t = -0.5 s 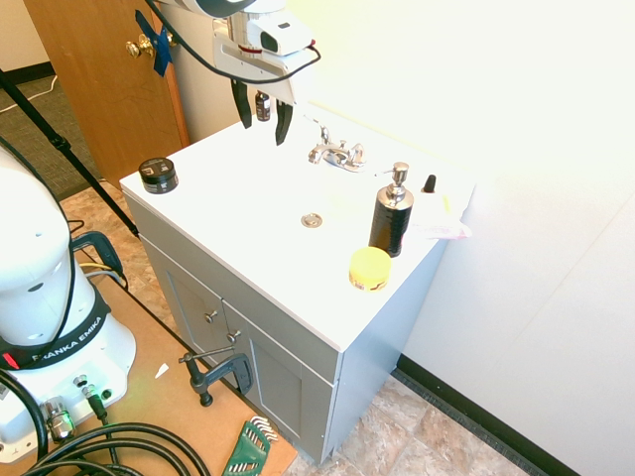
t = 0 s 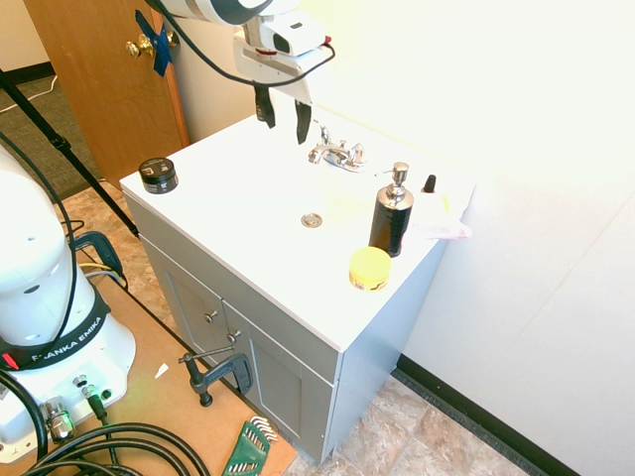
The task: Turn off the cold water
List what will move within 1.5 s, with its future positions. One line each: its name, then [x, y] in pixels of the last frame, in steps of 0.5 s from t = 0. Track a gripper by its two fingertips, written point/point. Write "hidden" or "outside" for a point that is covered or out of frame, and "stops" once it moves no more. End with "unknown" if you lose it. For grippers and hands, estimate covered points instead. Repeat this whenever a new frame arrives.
gripper: [305, 137]/[278, 122] [353, 145]/[331, 133] [366, 157]/[344, 146] [390, 174]/[368, 163]

